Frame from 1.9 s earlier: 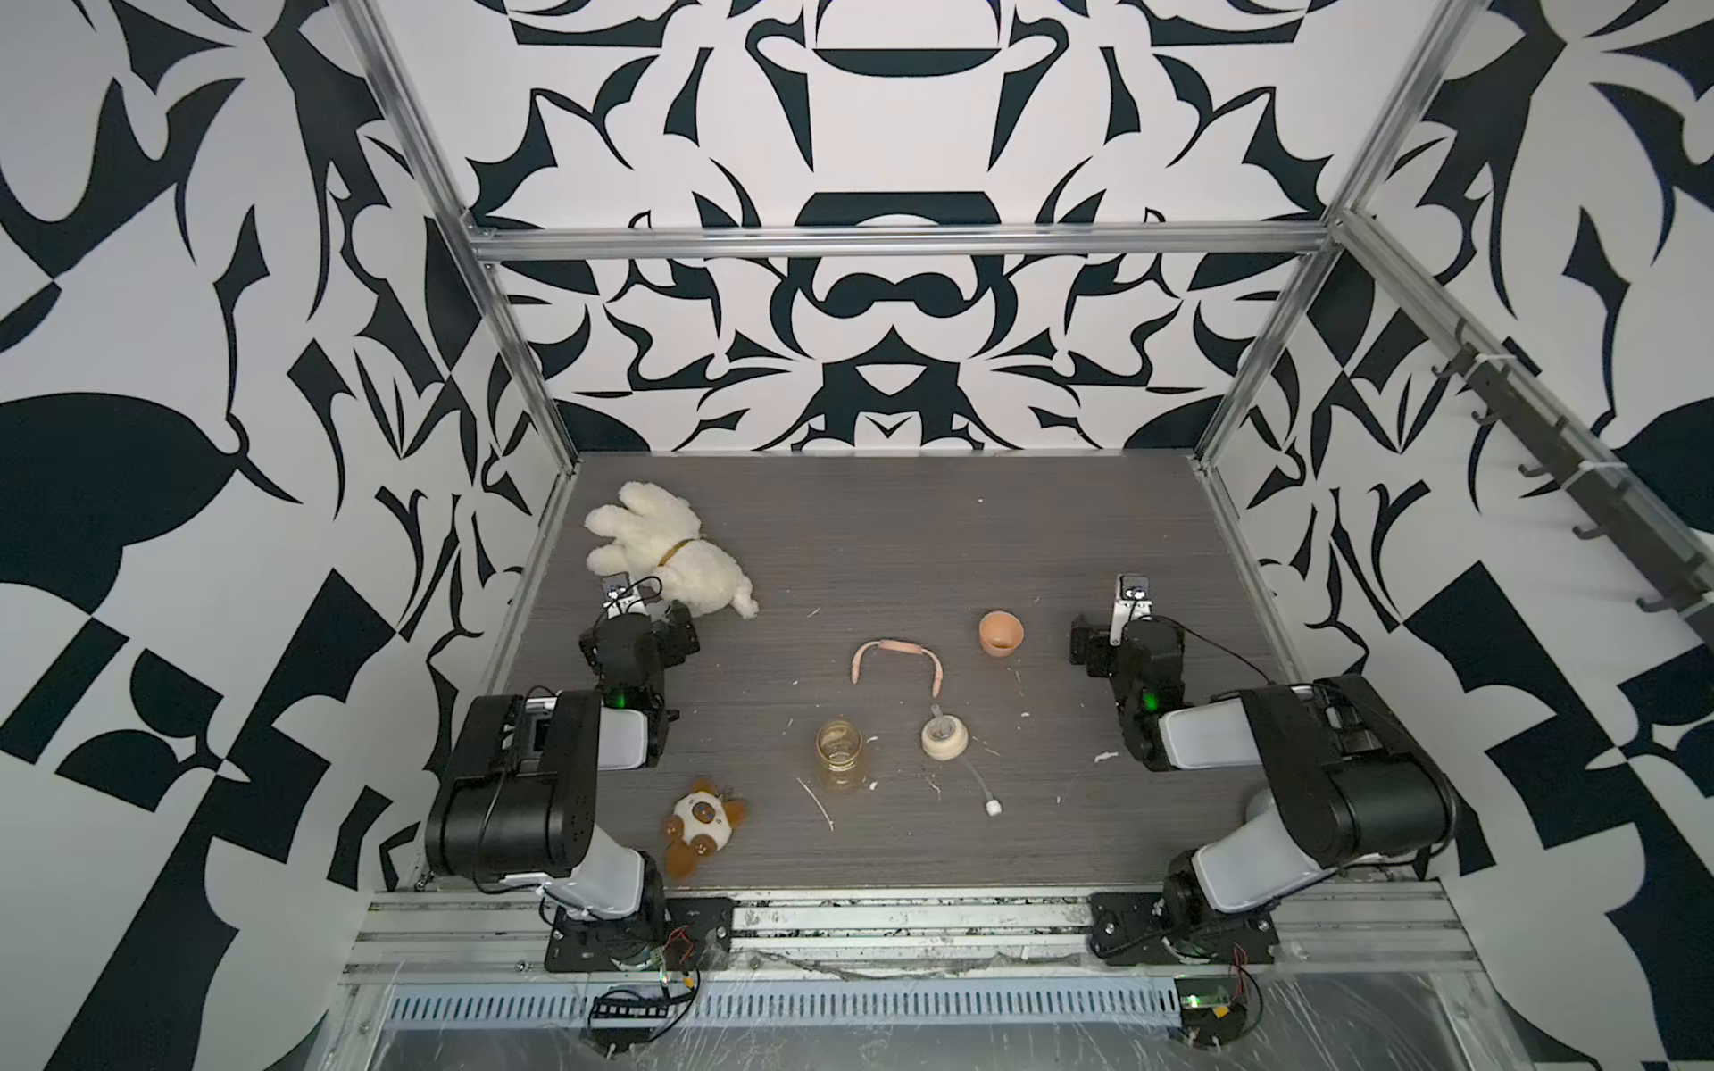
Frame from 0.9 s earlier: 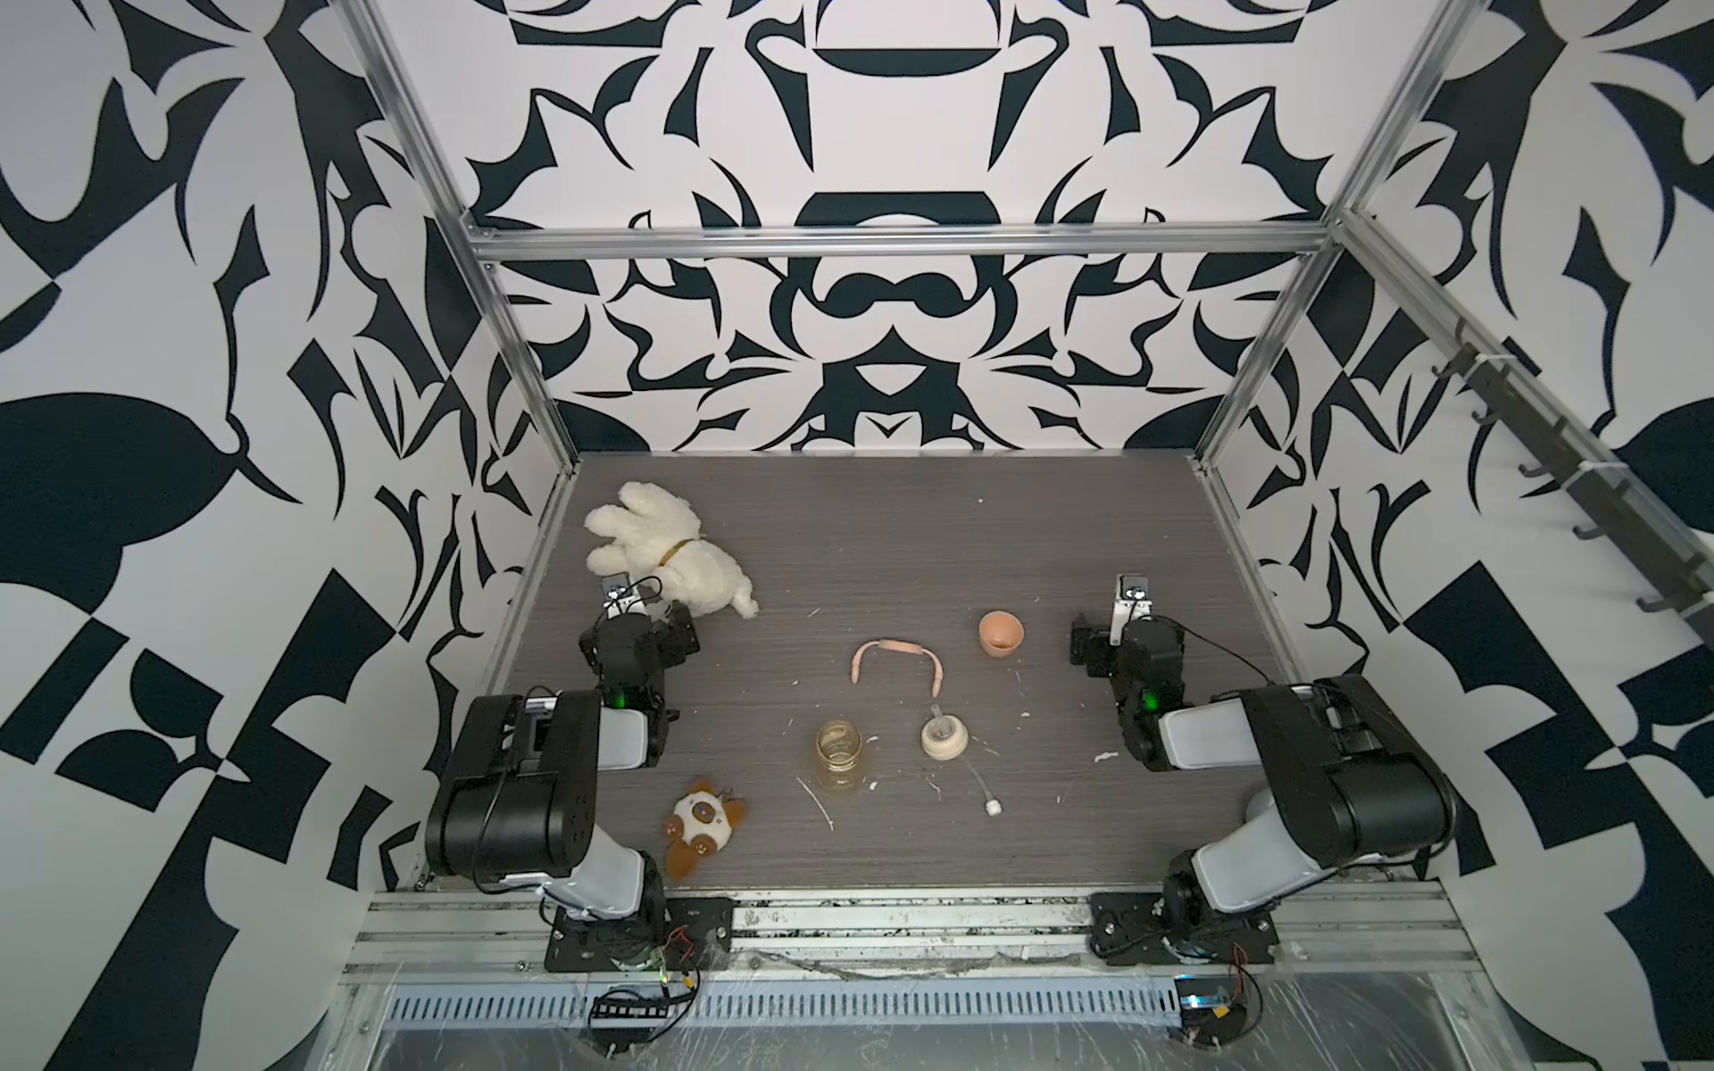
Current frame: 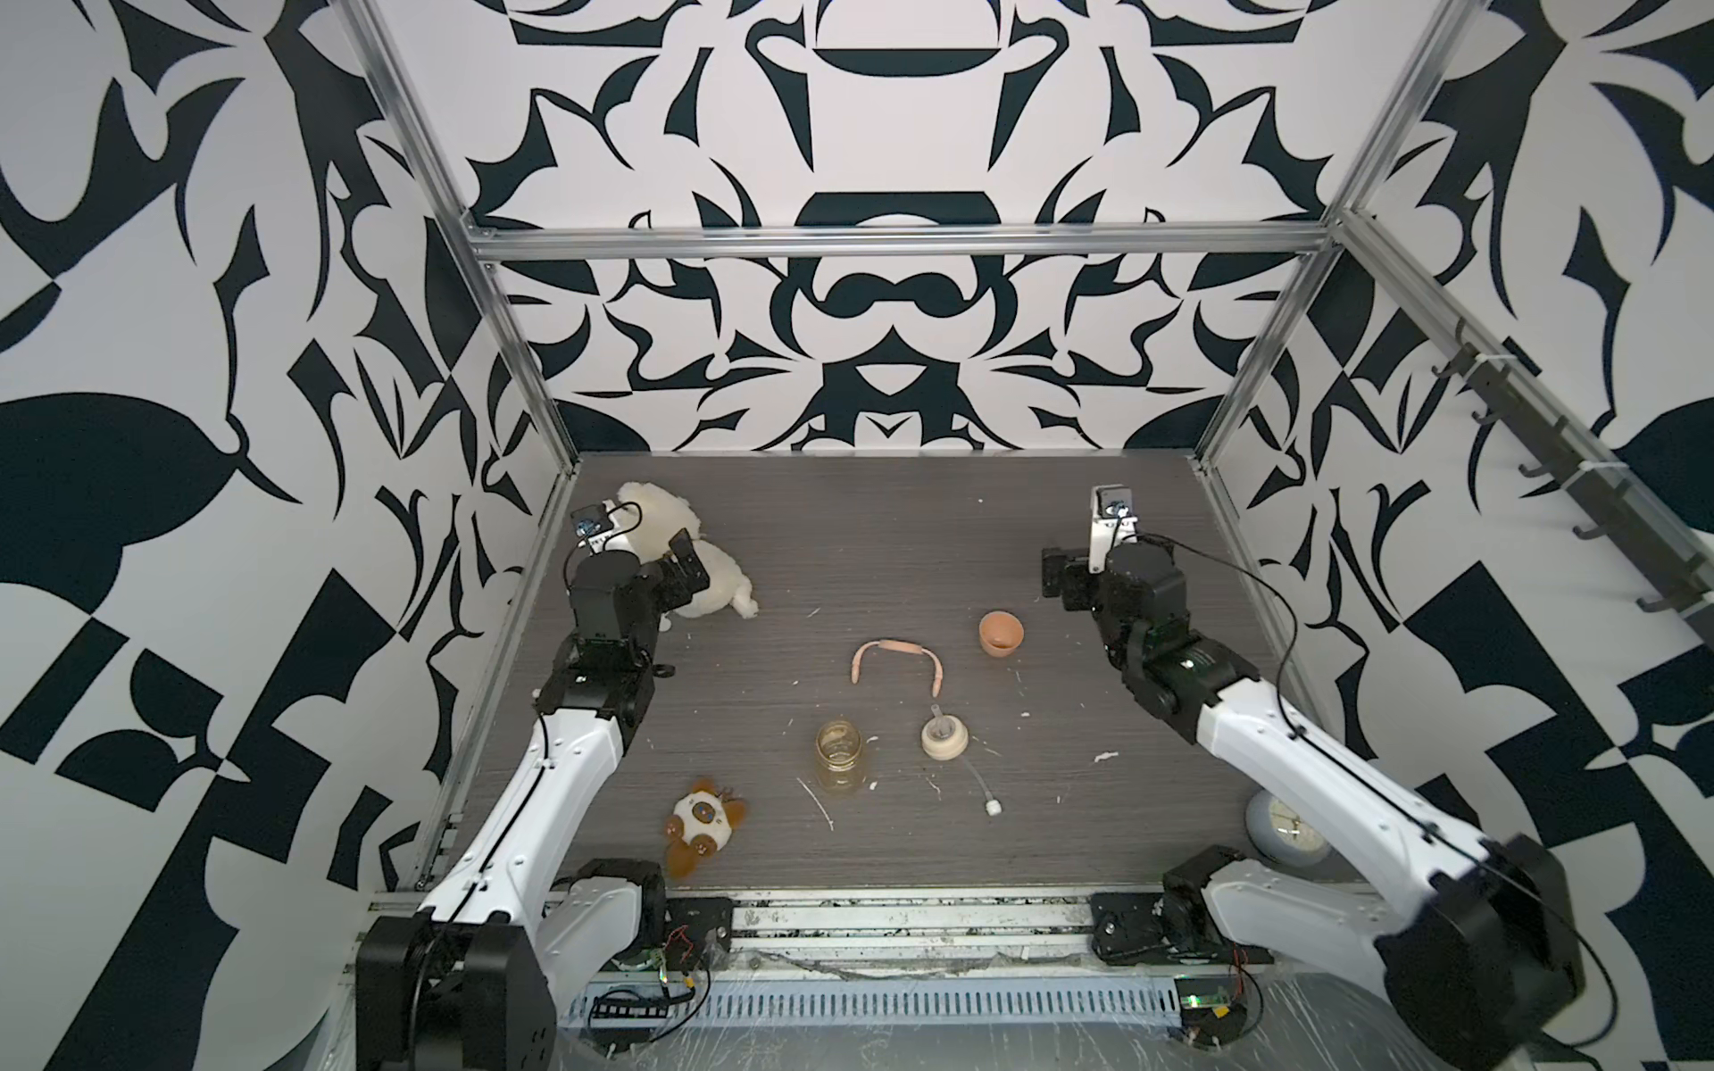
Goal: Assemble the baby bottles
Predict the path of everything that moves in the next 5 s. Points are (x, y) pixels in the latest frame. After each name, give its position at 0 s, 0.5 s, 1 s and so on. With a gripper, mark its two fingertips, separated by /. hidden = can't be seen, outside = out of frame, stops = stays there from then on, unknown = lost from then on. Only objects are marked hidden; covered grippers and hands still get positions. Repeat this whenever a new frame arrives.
clear baby bottle: (841, 755) (841, 755) (841, 755) (841, 755) (841, 755) (841, 755) (867, 734) (914, 639) (929, 593) stops
left gripper: (678, 533)/(688, 535) (720, 593)/(740, 609) (731, 607)/(750, 628) (731, 608)/(750, 629) (733, 608)/(752, 631) (734, 608)/(755, 632) (740, 610)/(766, 630) (790, 632)/(829, 643) (838, 632)/(886, 653) (870, 617)/(921, 655) (883, 606)/(934, 649)
right gripper: (1045, 554)/(1058, 549) (906, 744)/(922, 703) (833, 795)/(847, 740) (816, 787)/(829, 733) (814, 782)/(828, 731) (816, 778)/(828, 735) (840, 749)/(853, 708) (893, 636)/(915, 603) (917, 584)/(944, 549) stops

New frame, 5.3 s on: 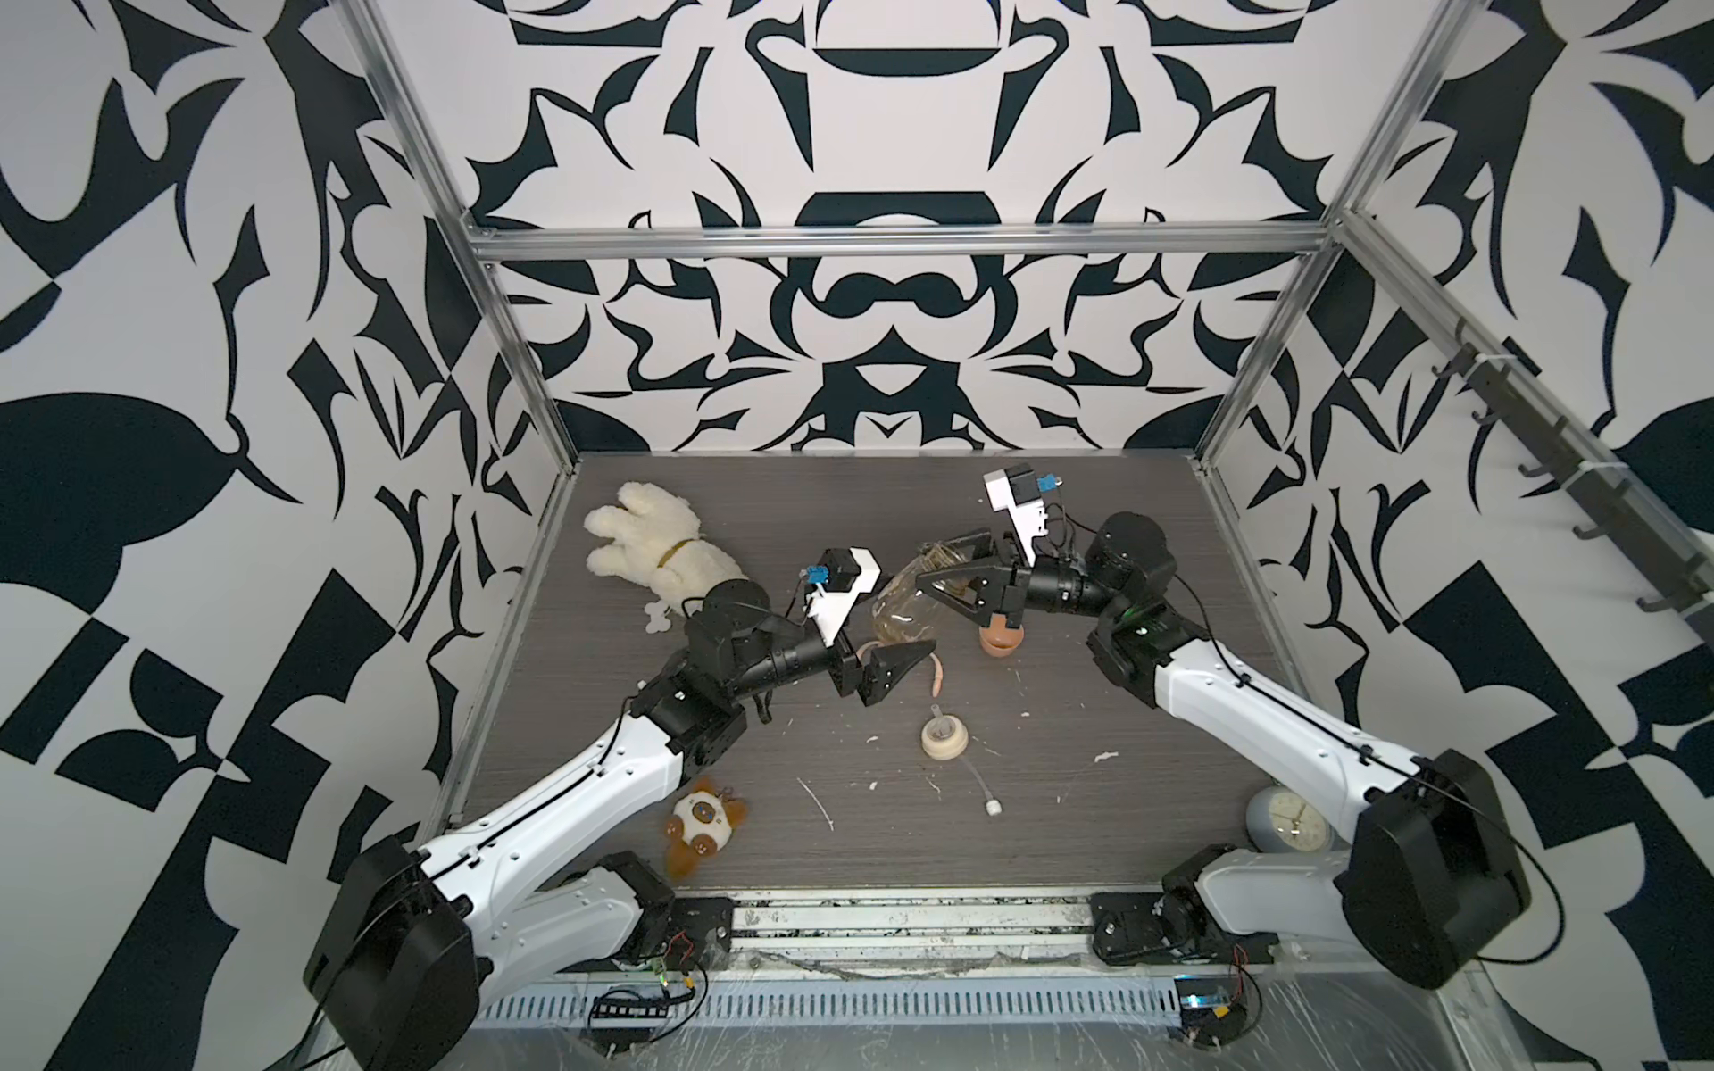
clear baby bottle: (919, 592) (916, 592) (910, 594) (878, 594) (838, 629) (836, 629) (834, 629) (834, 630) (840, 628) stops
pink handle ring: (897, 659) (897, 659) (897, 659) (897, 659) (897, 659) (897, 659) (897, 659) (903, 646) (904, 584) (886, 536) (857, 578)
left gripper: (886, 600)/(937, 643) (889, 594)/(940, 637) (895, 597)/(940, 637) (860, 600)/(900, 637) (825, 635)/(865, 667) stops
right gripper: (916, 586)/(943, 546) (916, 589)/(943, 549) (916, 592)/(943, 552) (913, 602)/(937, 560) (919, 635)/(937, 613) (920, 649)/(934, 627) (921, 664)/(931, 640) (923, 653)/(931, 632) (921, 590)/(931, 574) (906, 549)/(917, 531) (886, 602)/(892, 573)

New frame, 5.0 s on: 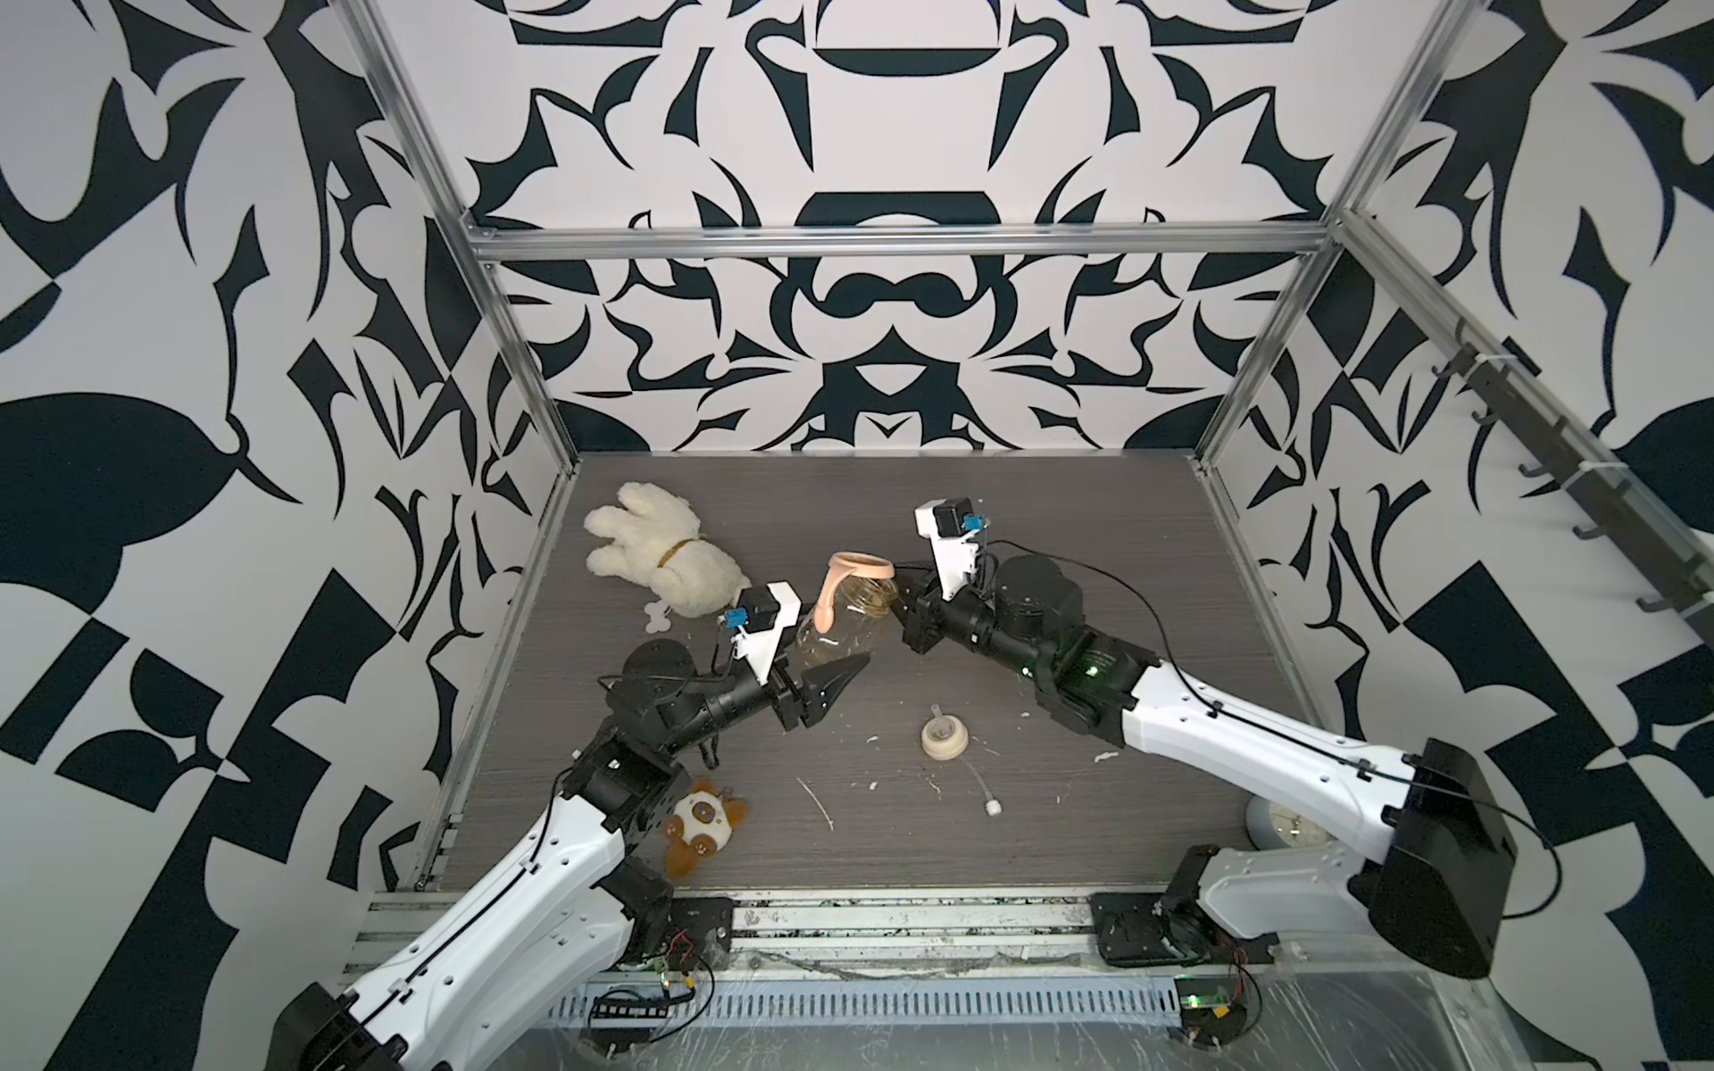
clear baby bottle: (844, 619) (840, 612) (830, 600) (818, 593) (816, 610) stops
pink handle ring: (857, 578) (847, 587) (831, 586) (819, 582) (820, 597) stops
cream nipple collar with straw: (945, 739) (945, 739) (945, 739) (945, 739) (945, 739) (945, 739) (945, 739) (944, 739) (943, 739) (936, 671) (927, 582)
right gripper: (886, 602)/(892, 573) (878, 611)/(885, 578) (857, 630)/(870, 596) (856, 658)/(888, 635) (933, 657)/(968, 644) (932, 704)/(964, 729) (909, 733)/(944, 770) (907, 734)/(941, 771) (910, 731)/(942, 767) (907, 671)/(935, 673) (900, 590)/(925, 561)

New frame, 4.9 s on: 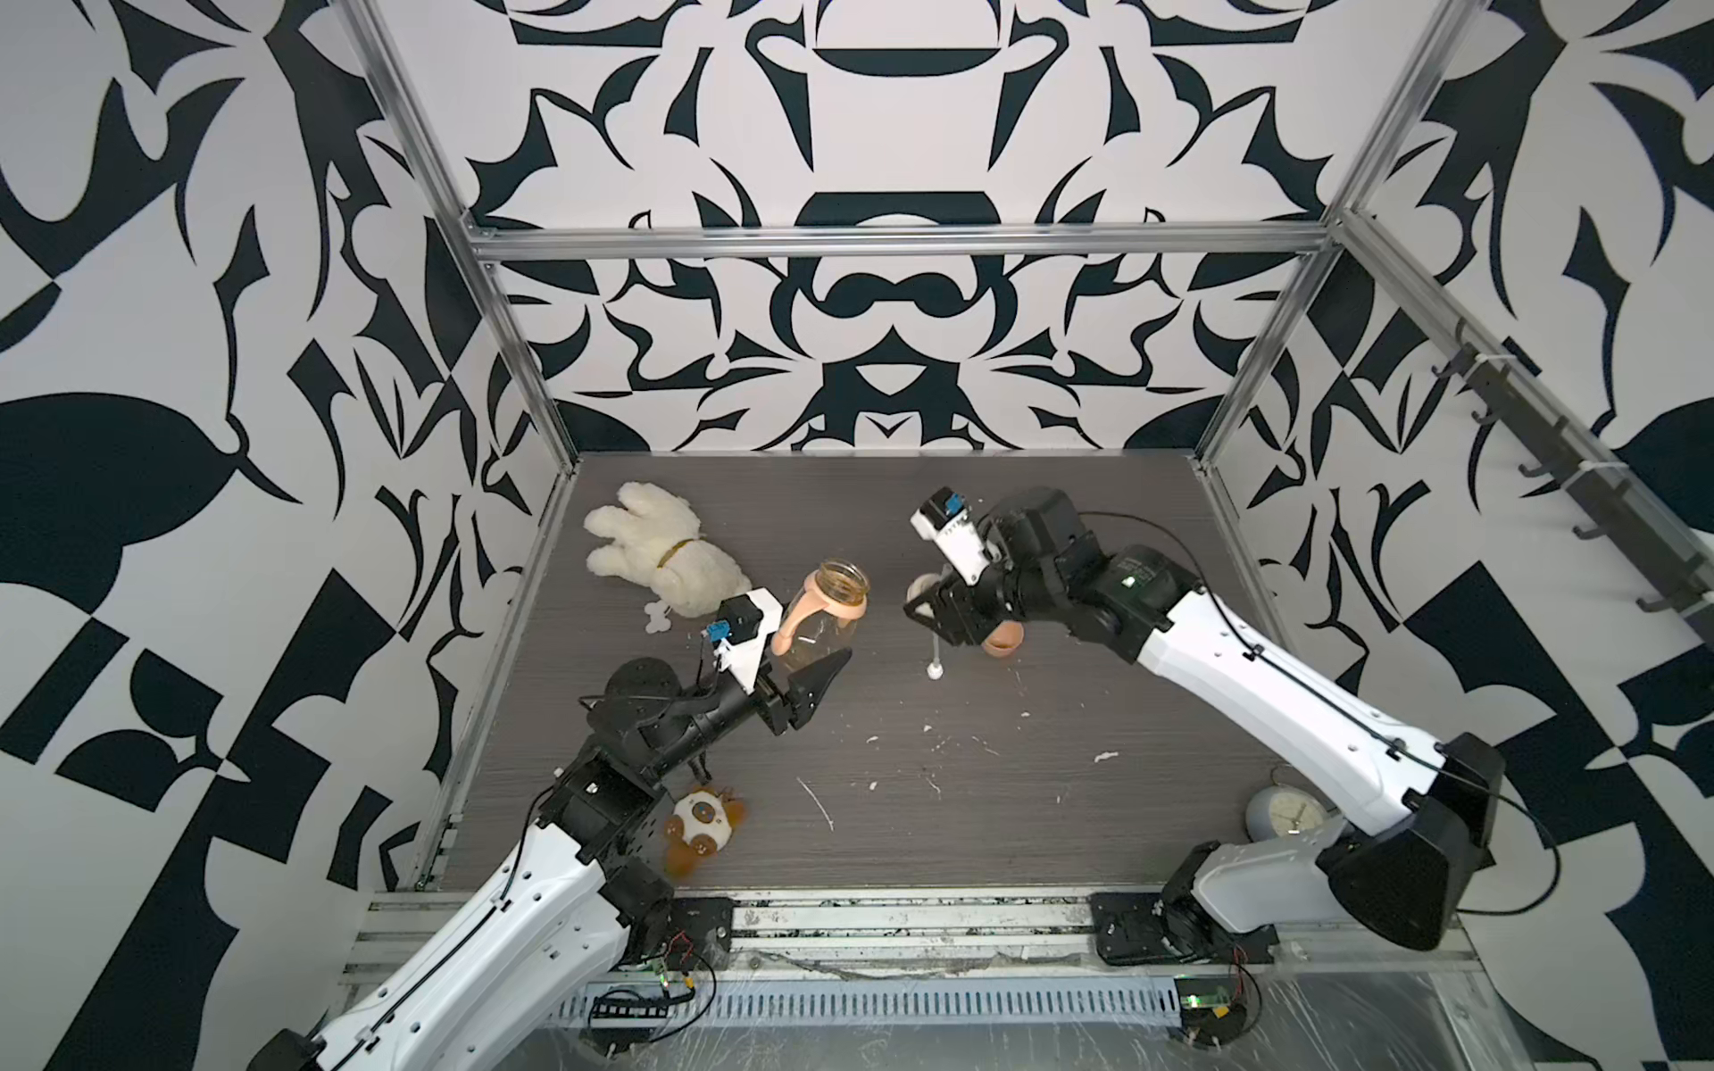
cream nipple collar with straw: (929, 602) (916, 501) (916, 474) (911, 474) (909, 473) (913, 471) (910, 477) (902, 483) (894, 489) stops
right gripper: (903, 610)/(927, 581) (892, 509)/(919, 479) (889, 482)/(919, 458) (883, 480)/(914, 456) (879, 479)/(911, 455) (884, 477)/(916, 452) (878, 482)/(910, 458) (871, 488)/(903, 463) (864, 494)/(896, 468) stops

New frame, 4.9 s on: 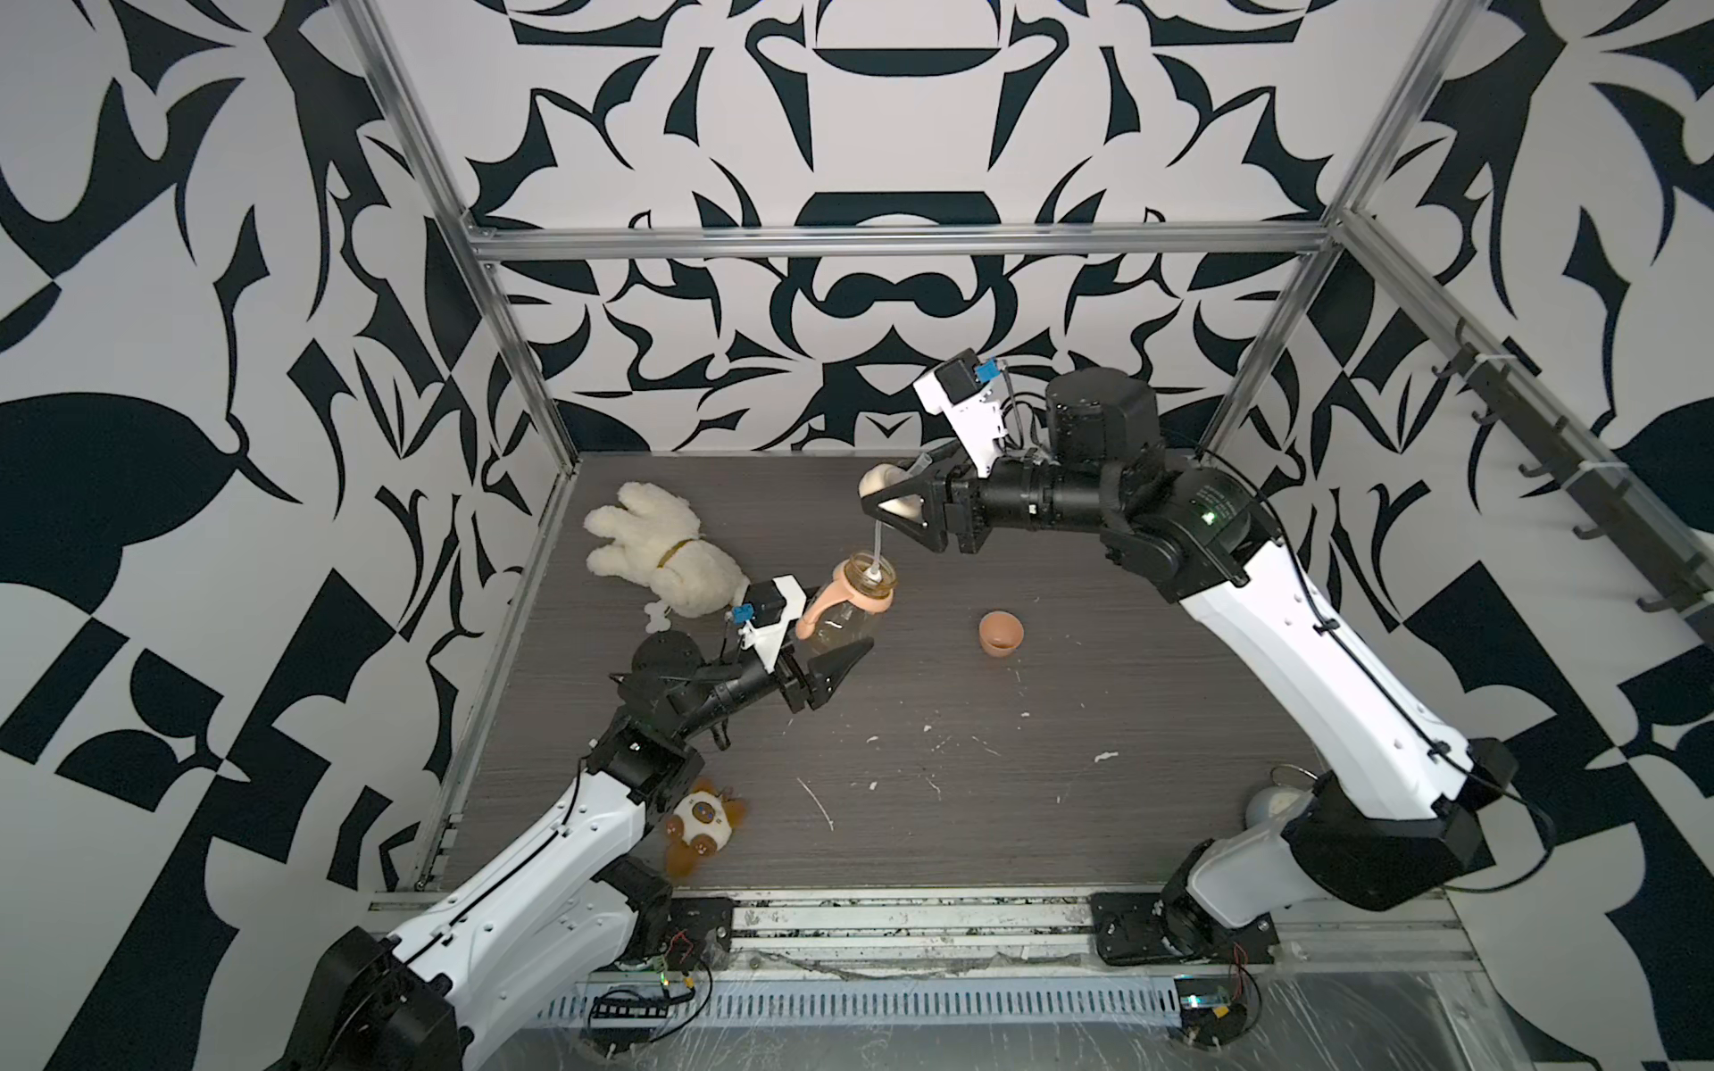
cream nipple collar with straw: (892, 498) (886, 514) (871, 543) (869, 559) (873, 573) (870, 573) (866, 575) (876, 572) (882, 568) (877, 557) (877, 546)
right gripper: (862, 503)/(895, 477) (860, 522)/(889, 493) (842, 549)/(873, 522) (841, 565)/(871, 539) (849, 586)/(873, 554) (845, 583)/(870, 554) (840, 577)/(866, 554) (854, 570)/(876, 551) stops

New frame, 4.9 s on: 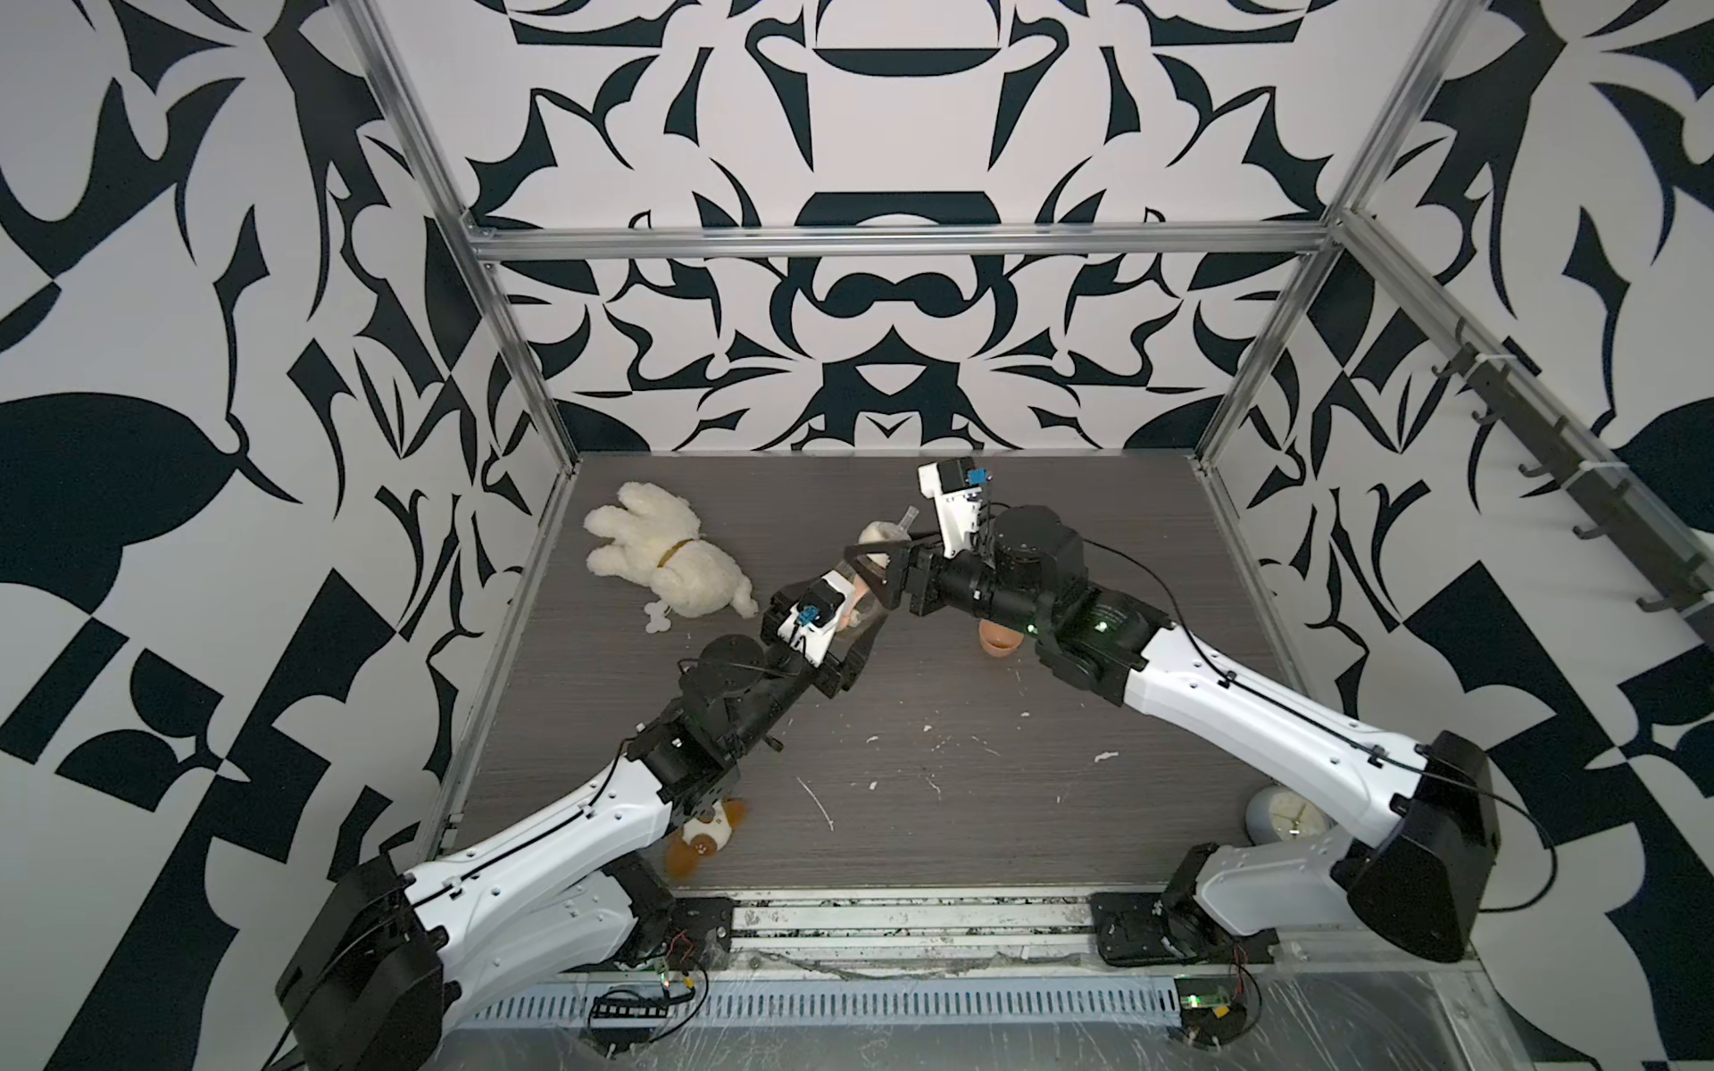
clear baby bottle: (852, 592) (837, 580) (834, 584) (851, 608) (861, 626) (865, 631) (865, 632) (865, 632) (867, 638) (861, 628) (849, 610)
pink handle ring: (860, 578) (841, 567) (837, 572) (856, 600) (868, 618) (870, 623) (870, 624) (870, 624) (876, 628) (870, 614) (860, 597)
cream nipple collar with straw: (881, 549) (859, 532) (856, 537) (881, 570) (899, 591) (903, 597) (900, 597) (900, 597) (902, 603) (891, 593) (881, 578)
left gripper: (828, 581)/(884, 613) (816, 576)/(869, 603) (816, 584)/(864, 612) (834, 608)/(876, 647) (847, 624)/(885, 668) (851, 629)/(886, 674) (852, 629)/(886, 675) (852, 629)/(886, 675) (850, 625)/(893, 673) (834, 613)/(883, 652) (819, 608)/(868, 637)
right gripper: (846, 552)/(878, 538) (853, 595)/(900, 562) (877, 635)/(921, 573) (935, 604)/(959, 534) (922, 593)/(933, 544) (901, 612)/(913, 564) (895, 616)/(910, 570) (895, 616)/(910, 570) (892, 618)/(910, 582) (875, 603)/(899, 580) (868, 581)/(889, 565)

